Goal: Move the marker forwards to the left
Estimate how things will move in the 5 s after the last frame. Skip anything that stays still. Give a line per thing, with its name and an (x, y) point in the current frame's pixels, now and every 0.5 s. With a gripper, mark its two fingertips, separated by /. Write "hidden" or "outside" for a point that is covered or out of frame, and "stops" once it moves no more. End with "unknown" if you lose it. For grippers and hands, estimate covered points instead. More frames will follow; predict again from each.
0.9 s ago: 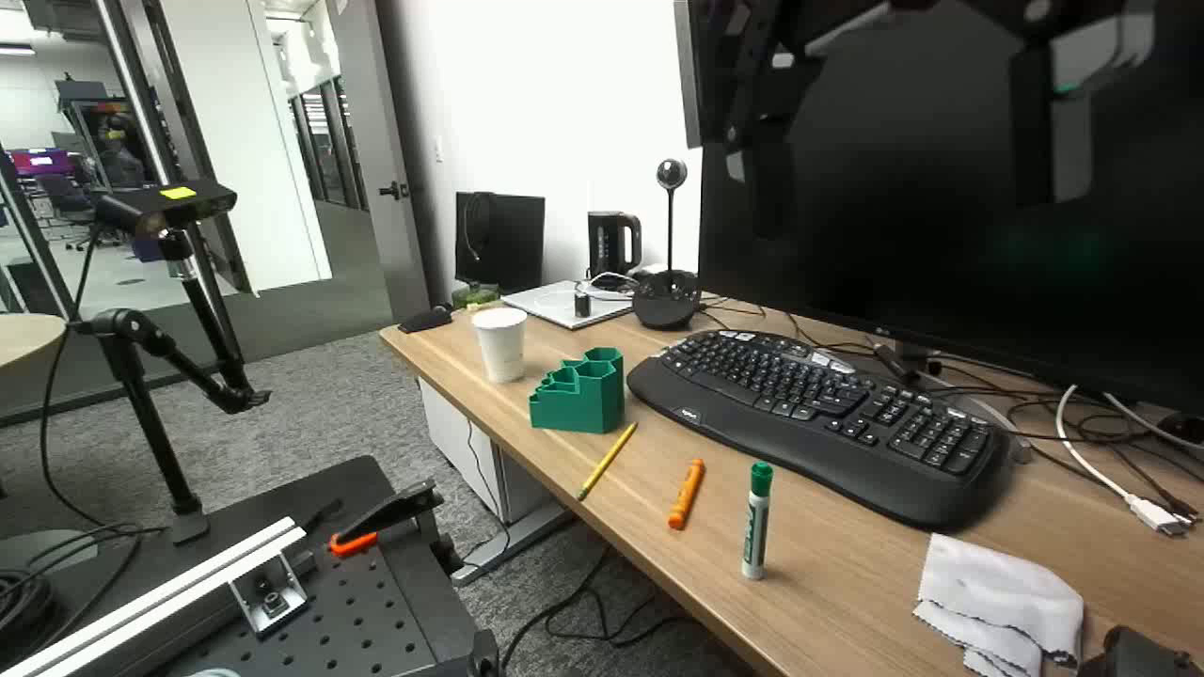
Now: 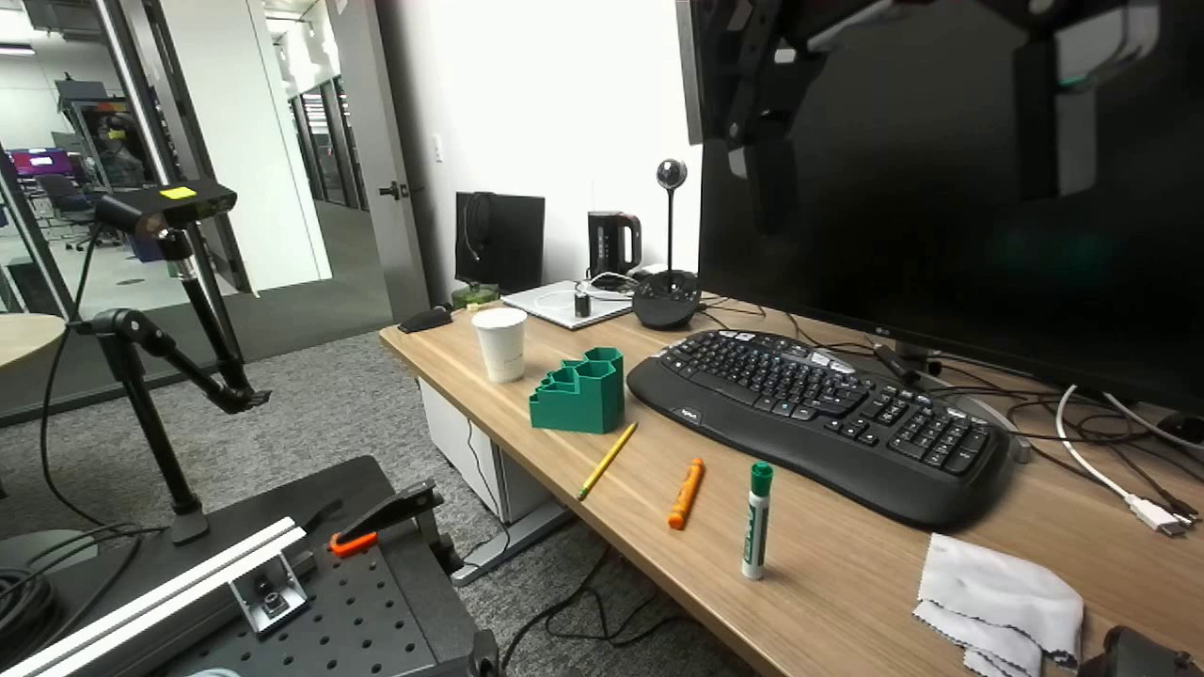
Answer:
gripper: (775, 229)/(1057, 196) (775, 229)/(1057, 196) (775, 229)/(1057, 196) (775, 229)/(1057, 196) (754, 233)/(1004, 202) (691, 257)/(847, 241) (703, 326)/(830, 333) (715, 396)/(812, 426) (727, 454)/(795, 497) (737, 477)/(777, 505) (746, 490)/(763, 505)

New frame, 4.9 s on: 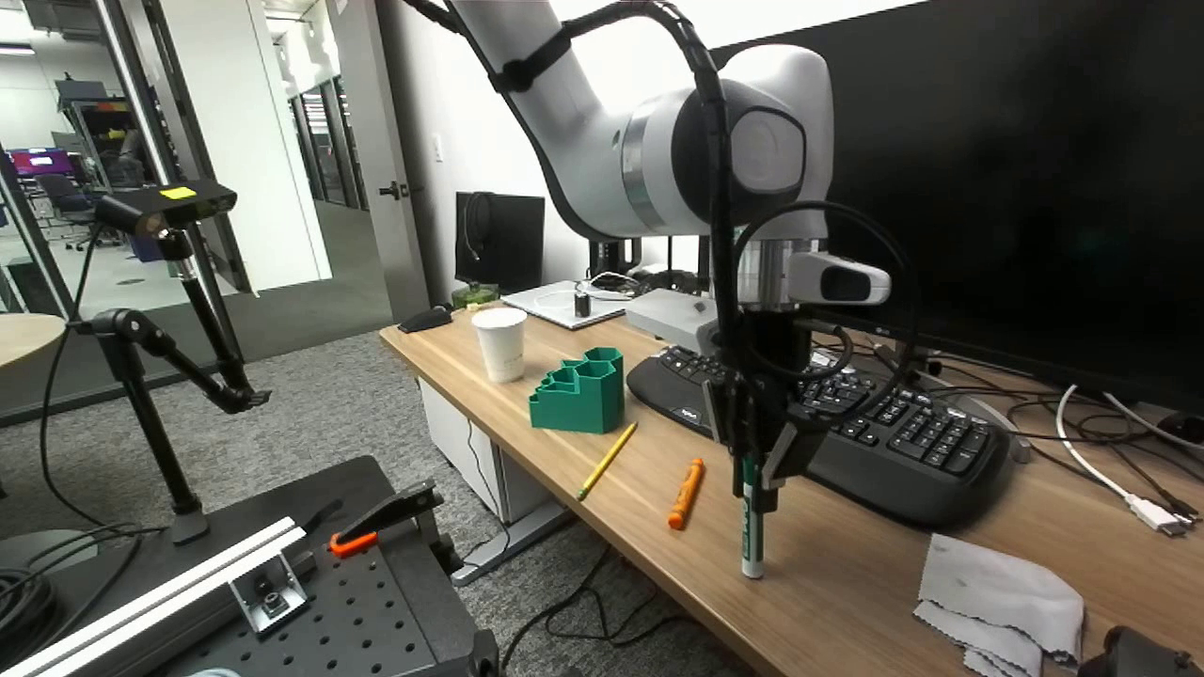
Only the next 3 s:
white marker with green cap: (752, 519) (764, 464) (757, 430) (735, 428) stops
gripper: (745, 496)/(762, 512) (756, 445)/(771, 459) (749, 415)/(764, 428) (724, 414)/(741, 429) (712, 405)/(739, 429) (700, 395)/(738, 429) (692, 389)/(737, 429)

